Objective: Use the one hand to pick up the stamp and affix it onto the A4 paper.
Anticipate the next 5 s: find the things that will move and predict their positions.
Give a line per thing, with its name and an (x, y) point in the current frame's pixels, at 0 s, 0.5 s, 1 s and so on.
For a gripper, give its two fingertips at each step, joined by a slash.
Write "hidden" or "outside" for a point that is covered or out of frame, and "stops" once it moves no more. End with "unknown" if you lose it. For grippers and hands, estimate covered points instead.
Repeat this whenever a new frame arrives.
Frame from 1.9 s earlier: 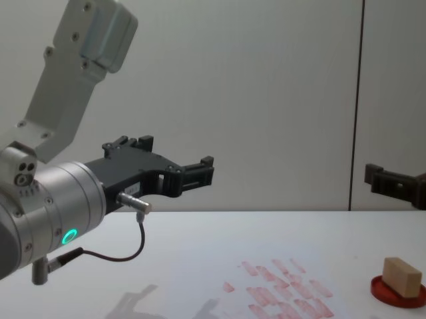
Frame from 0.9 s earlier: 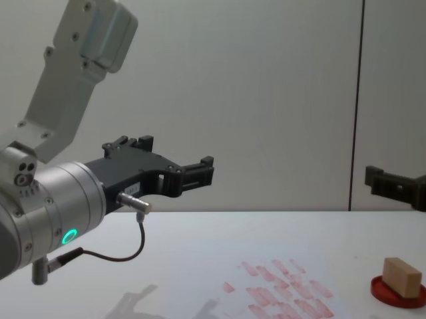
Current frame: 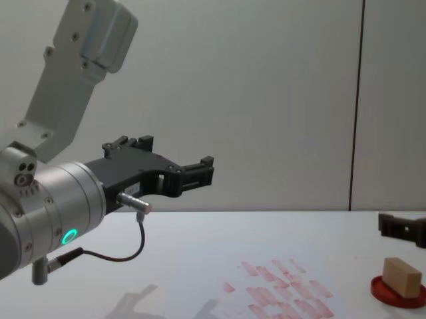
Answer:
wooden block stamp: (401, 277) (401, 277) (401, 277) (406, 282) (409, 285) (410, 267) (408, 216) (374, 188) (332, 200) (308, 222) (295, 239)
right gripper: (383, 223)/(425, 221) (385, 249)/(425, 247) (388, 269)/(425, 267) (393, 276)/(419, 274) (396, 282)/(415, 280) (398, 265)/(417, 262) (396, 213)/(416, 210) (364, 185)/(384, 182) (324, 199)/(343, 195) (300, 220)/(318, 217) (288, 237)/(305, 234)

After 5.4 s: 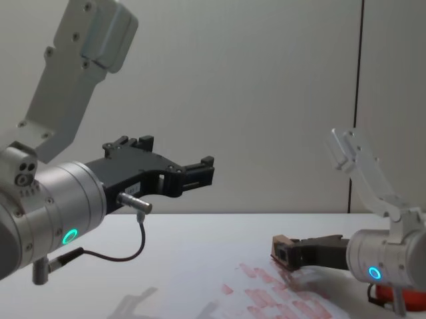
wooden block stamp: (286, 253) (285, 255) (285, 255) (287, 237) (295, 198) (302, 159) (329, 167) (369, 207) (404, 246) (412, 275) (412, 275)
right gripper: (279, 251)/(295, 247) (278, 253)/(294, 249) (278, 252)/(294, 248) (280, 235)/(297, 231) (288, 195)/(305, 192) (295, 156)/(313, 152) (321, 164)/(340, 160) (360, 203)/(379, 200) (391, 241)/(414, 239) (391, 259)/(425, 257) (384, 230)/(425, 228)

